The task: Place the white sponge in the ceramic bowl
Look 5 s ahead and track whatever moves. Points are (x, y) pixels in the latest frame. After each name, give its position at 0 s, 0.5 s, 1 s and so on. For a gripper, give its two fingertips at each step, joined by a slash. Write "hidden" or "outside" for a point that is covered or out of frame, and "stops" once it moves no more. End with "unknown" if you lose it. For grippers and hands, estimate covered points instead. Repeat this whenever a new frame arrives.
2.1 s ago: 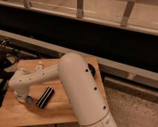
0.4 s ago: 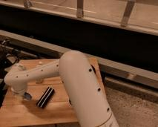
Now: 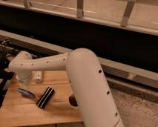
pale blue-white sponge: (26, 93) (26, 93) (26, 93) (26, 93) (26, 93) (26, 93) (27, 92) (32, 89) (37, 85) (41, 81) (46, 78)
robot's right gripper: (25, 91)/(29, 85) (30, 86)/(31, 84) (19, 95)/(25, 83) (16, 100)/(24, 83) (18, 102)/(26, 85) (23, 102)/(31, 87) (28, 100)/(31, 94) (29, 97)/(30, 96) (26, 87)/(27, 86) (30, 69)/(31, 68) (31, 65)/(32, 64)

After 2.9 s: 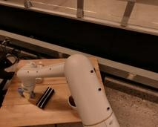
pale blue-white sponge: (26, 93) (31, 89) (36, 86) (40, 82) (45, 78) (50, 75) (55, 71) (59, 67) (64, 64) (69, 60) (73, 56)
robot's right gripper: (27, 100)/(31, 93) (30, 97)/(30, 96) (27, 90)/(27, 89) (29, 72)/(30, 71) (32, 64)/(32, 63) (28, 70)/(28, 69) (37, 66)/(37, 65) (53, 56)/(54, 56) (61, 56)/(62, 55) (68, 58)/(69, 57) (75, 62)/(75, 61)

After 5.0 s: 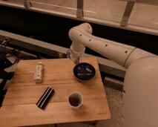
pale blue-white sponge: (73, 56) (74, 57) (74, 59) (75, 60) (75, 61) (76, 62) (76, 63) (77, 64) (77, 66) (78, 67) (78, 67)
robot's right gripper: (75, 62)/(75, 61) (80, 66)/(80, 65) (81, 67)/(81, 67) (81, 68)/(82, 67) (81, 68)/(82, 68) (81, 69)/(81, 68) (80, 69)/(81, 69) (80, 69)/(81, 69) (78, 71)/(82, 68) stops

